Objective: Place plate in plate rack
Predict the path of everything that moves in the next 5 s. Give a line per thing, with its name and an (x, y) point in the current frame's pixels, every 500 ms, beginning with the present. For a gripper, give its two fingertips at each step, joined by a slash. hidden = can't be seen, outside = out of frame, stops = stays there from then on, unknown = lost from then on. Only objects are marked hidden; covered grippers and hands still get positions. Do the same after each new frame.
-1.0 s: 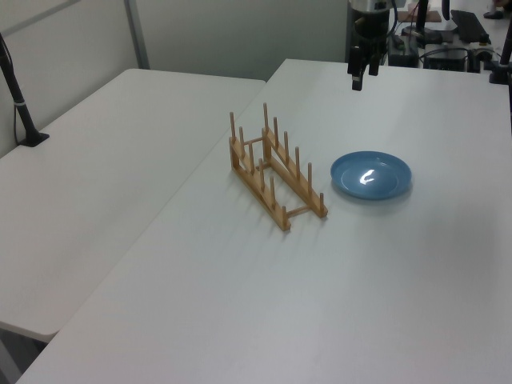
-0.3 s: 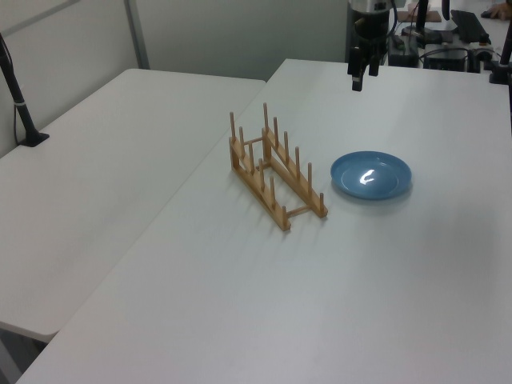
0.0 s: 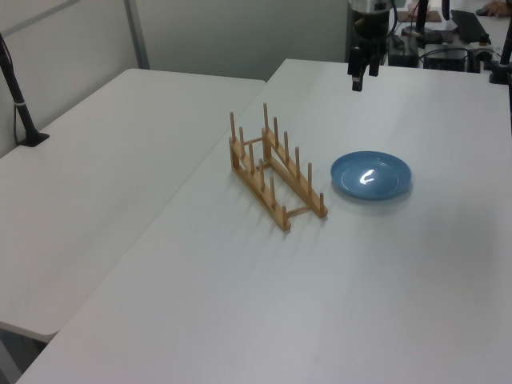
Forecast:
blue plate: (371, 175) (371, 175) (371, 175) (371, 175) (371, 175) (371, 176) (367, 176) (359, 169) (340, 116) (307, 70) (286, 57)
gripper: (373, 77)/(357, 91) (377, 82)/(363, 95) (384, 100)/(374, 110) (380, 129)/(373, 141) (377, 145)/(370, 156) (373, 155)/(370, 160) (370, 158)/(369, 160) (369, 149)/(368, 150) (351, 91)/(350, 92) (319, 39)/(319, 40) (299, 20)/(299, 22)

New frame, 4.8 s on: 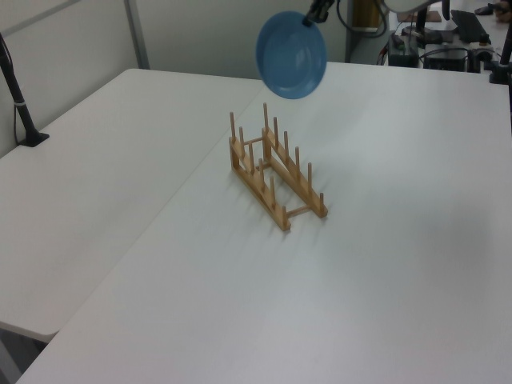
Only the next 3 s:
blue plate: (291, 55) (275, 61) (271, 86) (271, 106) (272, 120) (275, 136) (276, 145)
gripper: (305, 21)/(304, 23) (290, 25)/(290, 26) (285, 45)/(284, 47) (286, 72)/(286, 75) (287, 81)/(286, 83) (290, 75)/(286, 95) (301, 81)/(280, 108)

